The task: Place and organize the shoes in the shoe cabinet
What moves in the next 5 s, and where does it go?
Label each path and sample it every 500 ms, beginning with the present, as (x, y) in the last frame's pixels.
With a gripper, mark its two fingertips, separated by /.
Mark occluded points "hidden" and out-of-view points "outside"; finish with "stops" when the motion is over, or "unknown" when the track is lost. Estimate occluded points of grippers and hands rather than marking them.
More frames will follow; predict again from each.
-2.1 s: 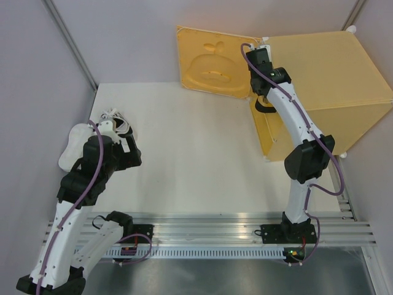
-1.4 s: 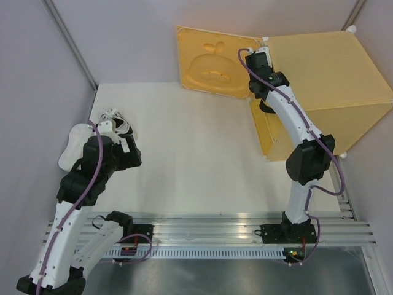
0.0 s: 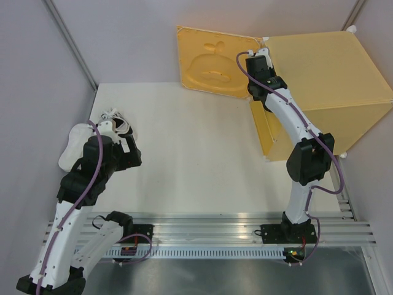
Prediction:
robot's left gripper: (116, 156)/(139, 152) (116, 156)/(139, 152) (117, 156)/(140, 152) (117, 156)/(140, 152) (121, 156)/(144, 151) (126, 148)/(147, 142) (93, 143)/(112, 134) (78, 143)/(96, 142) (75, 144)/(92, 144) (79, 144)/(87, 144) (81, 142)/(85, 143)
robot's right gripper: (276, 86)/(277, 86) (274, 87)/(279, 86) (257, 92)/(273, 87) (251, 85)/(270, 81) (234, 100)/(256, 95) (226, 126)/(244, 120) (223, 136)/(240, 130) (222, 139)/(237, 134) (220, 141)/(235, 136) stops

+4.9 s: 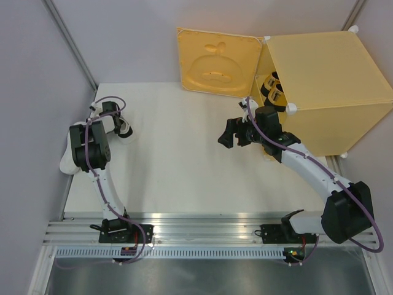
black and white sneaker: (76, 147) (75, 132) (119, 116) (183, 128) (200, 153) (185, 153) (186, 153) (186, 153) (190, 149) (210, 129) (241, 112)
robot's left gripper: (81, 143)/(85, 144) (79, 126)/(83, 127) (122, 105)/(128, 106) (181, 128)/(185, 128) (192, 146)/(199, 145) (164, 137)/(181, 135) (122, 145)/(144, 141) (109, 153)/(132, 147) (109, 154)/(133, 148) (113, 154)/(136, 149) (115, 153)/(138, 149)
robot's right gripper: (219, 140)/(234, 136) (219, 139)/(235, 134) (220, 139)/(235, 134) (220, 141)/(236, 135) (214, 151)/(230, 143) (203, 165)/(217, 154) (181, 178)/(191, 162) (177, 179)/(183, 166) (179, 172)/(179, 171) (199, 144)/(199, 144) (225, 112)/(225, 112)

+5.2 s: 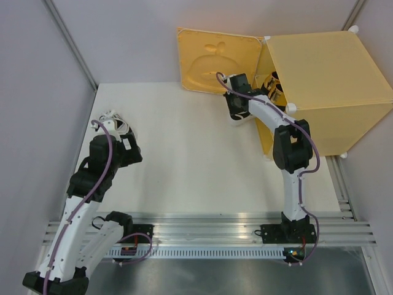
black and white sneaker: (252, 108) (259, 108) (260, 108) (262, 105) (265, 102) (268, 102) (270, 103) hidden hidden hidden hidden
robot's right gripper: (232, 112)/(232, 112) (242, 110)/(244, 109) (242, 107)/(249, 106) (244, 108)/(246, 107) (251, 103)/(251, 103) (260, 101)/(260, 101) (256, 105)/(262, 102) (244, 104)/(252, 100) (238, 116)/(246, 112) (246, 119)/(254, 116) (246, 116)/(254, 113)

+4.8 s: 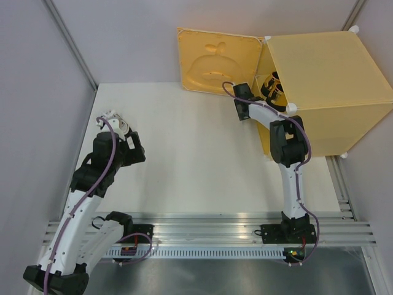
black and white sneaker: (119, 127) (119, 127) (119, 127) (119, 127) (119, 127) (119, 127) (122, 126) (163, 126) (204, 151) (212, 156) (212, 156)
robot's left gripper: (120, 153)/(143, 149) (120, 153)/(143, 149) (121, 153)/(144, 148) (120, 148)/(142, 141) (108, 138)/(126, 127) (108, 134)/(119, 125) (119, 131)/(119, 131) (166, 129)/(166, 129) (200, 152)/(201, 153) (190, 145)/(206, 150) (147, 122)/(167, 120)
robot's right gripper: (247, 117)/(255, 115) (244, 115)/(253, 113) (219, 106)/(234, 99) (220, 124)/(239, 117) (225, 141)/(243, 134) (224, 146)/(242, 139) (223, 148)/(241, 141) (220, 147)/(237, 139) (215, 150)/(231, 141) (206, 155)/(221, 144) (192, 164)/(206, 151)

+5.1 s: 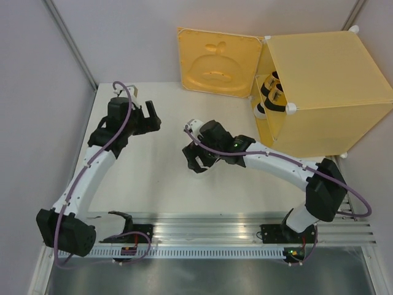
black and white sneaker: (212, 156) (212, 156) (216, 152) (229, 139) (253, 124) (264, 123) (265, 123) (265, 123) (267, 122) (271, 120) (276, 120)
robot's left gripper: (139, 124)/(160, 121) (120, 142)/(143, 138) (119, 147)/(141, 142) (119, 147)/(142, 143) stops
robot's right gripper: (189, 167)/(202, 154) (189, 171)/(197, 164) (196, 170)/(196, 169) (209, 151)/(210, 150) (230, 132)/(231, 131) (241, 128)/(243, 128) (243, 125)/(250, 124) (245, 125)/(251, 124) (253, 121)/(253, 121) (258, 118)/(258, 118) (268, 119)/(268, 119)

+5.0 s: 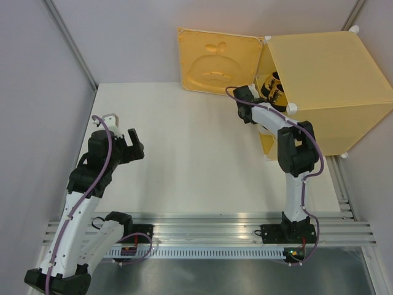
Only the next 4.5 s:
robot's right gripper: (268, 119)/(268, 119) (263, 121)/(268, 119) (252, 123)/(262, 119) (242, 123)/(251, 119) (247, 130)/(256, 127) (249, 128)/(258, 126) (250, 127)/(259, 126) (245, 117)/(255, 116) (242, 116)/(251, 114) (246, 115)/(255, 114)

